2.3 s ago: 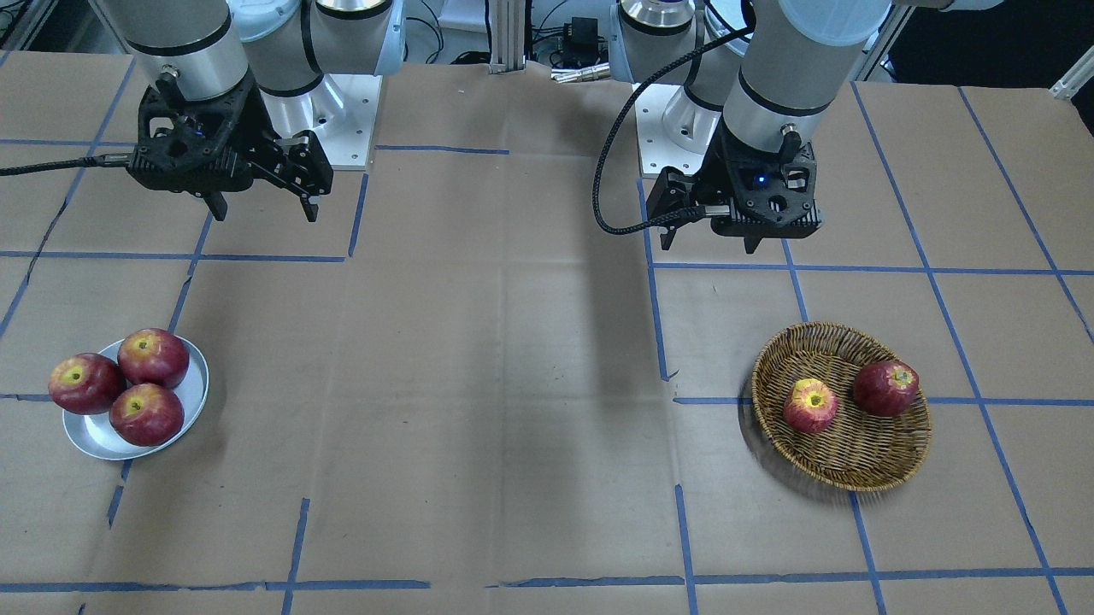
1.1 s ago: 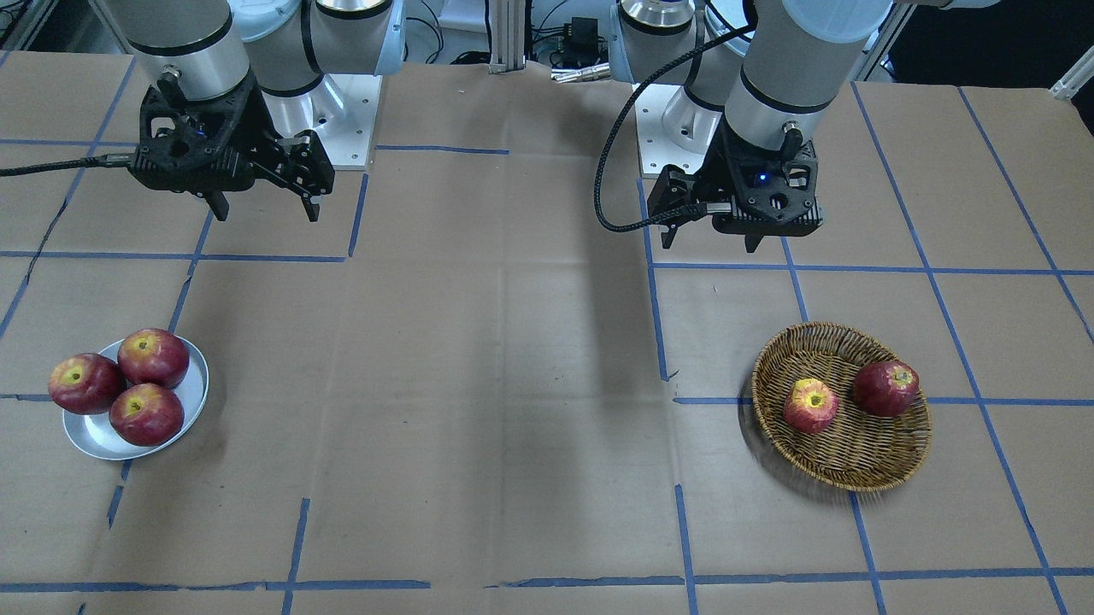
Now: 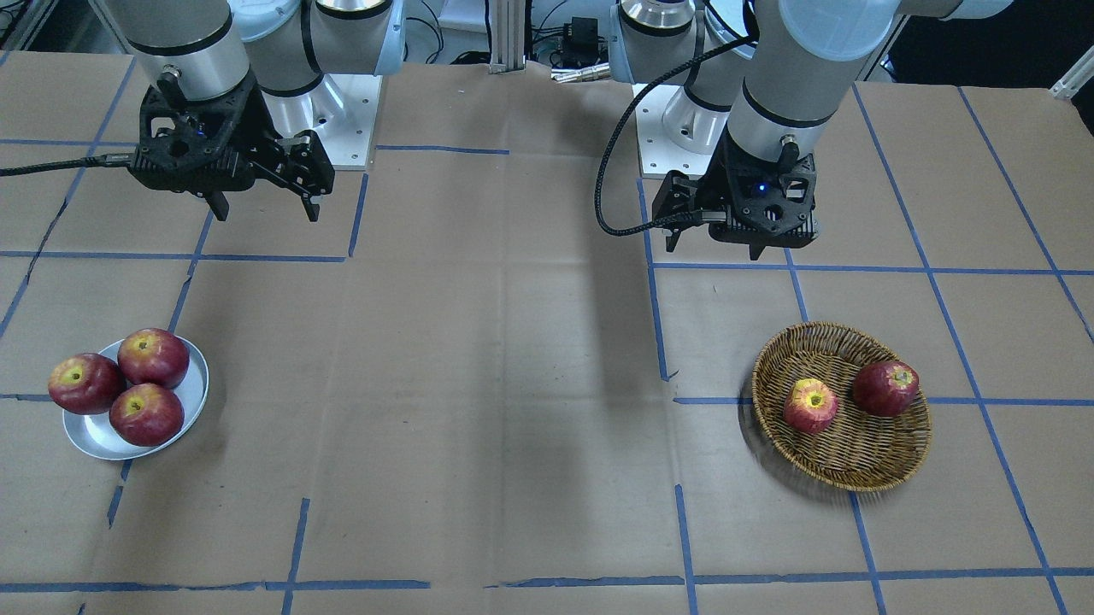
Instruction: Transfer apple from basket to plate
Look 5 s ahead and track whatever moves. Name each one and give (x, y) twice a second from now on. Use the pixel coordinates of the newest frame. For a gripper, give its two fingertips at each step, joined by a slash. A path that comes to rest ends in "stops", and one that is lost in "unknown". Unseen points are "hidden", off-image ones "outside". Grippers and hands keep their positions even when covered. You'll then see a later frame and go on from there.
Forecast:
small red-yellow apple: (810, 405) (810, 405) (810, 405) (810, 405) (810, 405) (810, 405) (810, 405) (809, 406) (801, 406) (747, 402) (671, 403)
robot's left gripper: (748, 255)/(673, 247) (794, 281)/(726, 263) (823, 354)/(758, 338) (850, 389)/(786, 366) (850, 396)/(788, 371) (844, 407)/(785, 382) (838, 416)/(780, 391) (833, 420)/(777, 395) (819, 414)/(786, 400) (767, 405)/(730, 395) (625, 394)/(588, 389)

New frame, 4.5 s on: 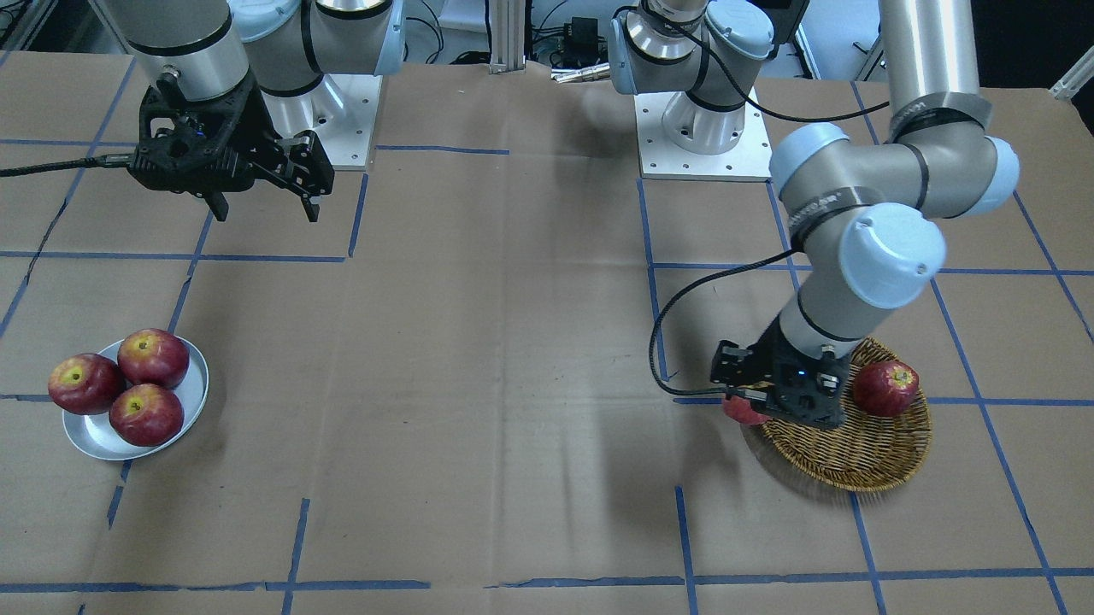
small red-yellow apple: (747, 401) (670, 403) (593, 405) (517, 406) (506, 404) stops
robot's left gripper: (766, 405)/(729, 395) (624, 394)/(587, 389) (547, 404)/(511, 401) (531, 410)/(496, 406) (523, 408)/(489, 403) (520, 407)/(486, 402) (530, 405)/(474, 396) (563, 379)/(495, 369) (671, 309)/(594, 299) (745, 260)/(668, 256) (753, 236)/(677, 234)
robot's right gripper: (313, 217)/(231, 216) (314, 217)/(231, 216) (314, 217)/(231, 216) (313, 217)/(230, 216) (313, 217)/(230, 216) (313, 218)/(231, 217) (313, 218)/(231, 217) (313, 218)/(231, 217) (313, 219)/(230, 218) (313, 222)/(227, 220) (388, 258)/(303, 255)

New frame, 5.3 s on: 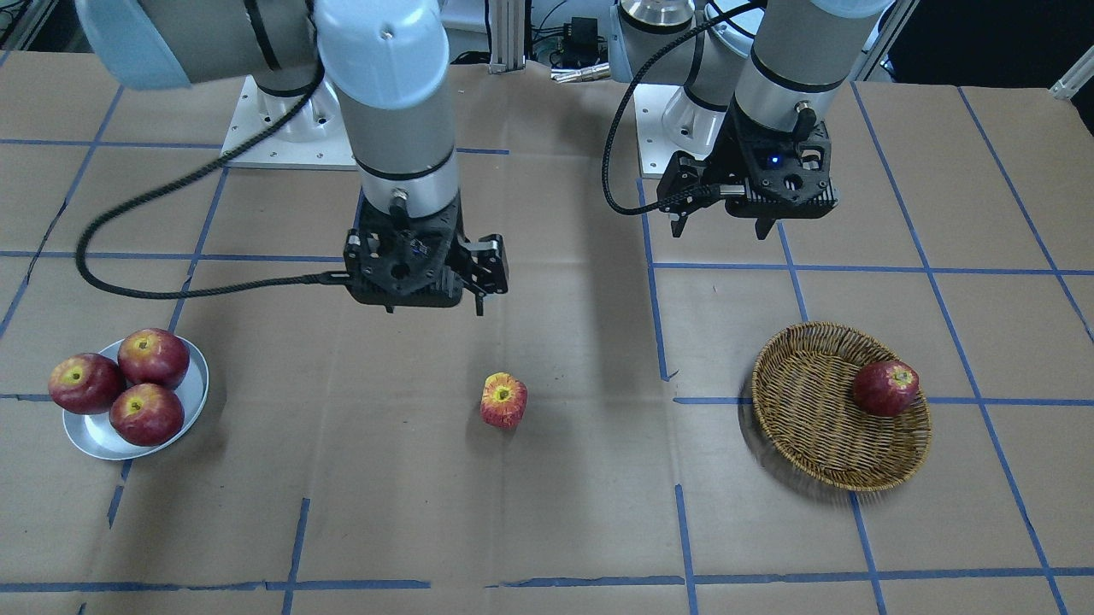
small red-yellow apple: (503, 401) (503, 401) (503, 401) (497, 401) (480, 399) (300, 356) (134, 320) (106, 340) (82, 358) (86, 364) (90, 369)
robot's left gripper: (754, 235)/(678, 233) (755, 233)/(678, 231) (754, 229)/(678, 227) (748, 225)/(672, 222) (737, 219)/(660, 214) stops
robot's right gripper: (471, 304)/(391, 301) (517, 365)/(446, 361) (533, 398)/(470, 396) (530, 397)/(471, 396) (508, 397)/(471, 397) (346, 352)/(300, 355) (155, 310)/(106, 318) (113, 327)/(66, 336) (117, 355)/(73, 364) (119, 363)/(75, 372) (122, 366)/(77, 375)

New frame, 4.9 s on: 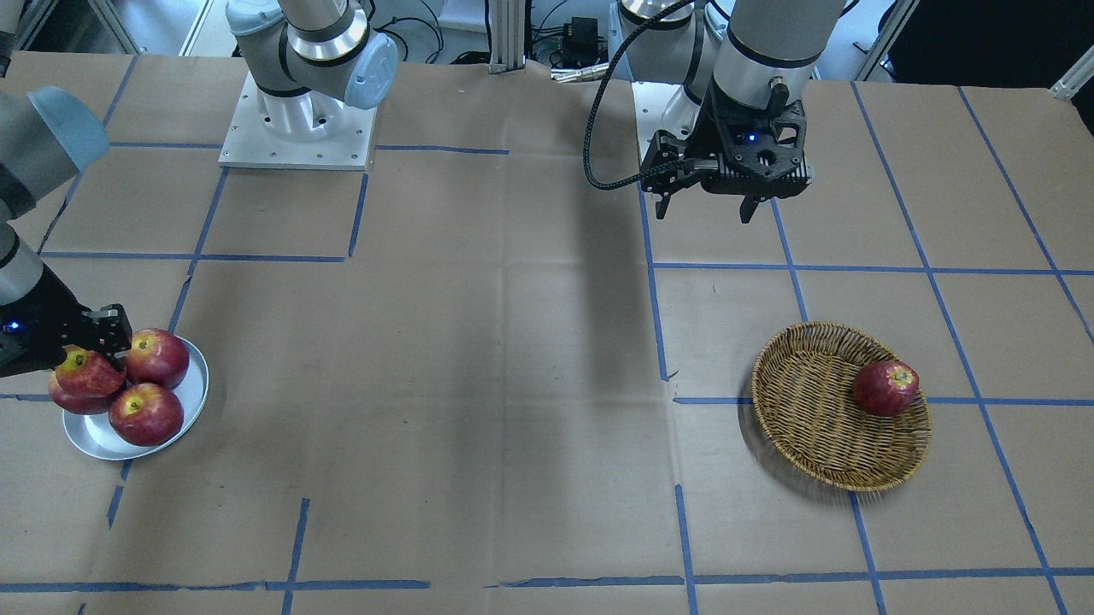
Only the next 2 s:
robot's right gripper: (121, 366)/(77, 375) (127, 357)/(48, 372) (133, 326)/(50, 338) (211, 265)/(128, 267) (313, 209)/(231, 203)

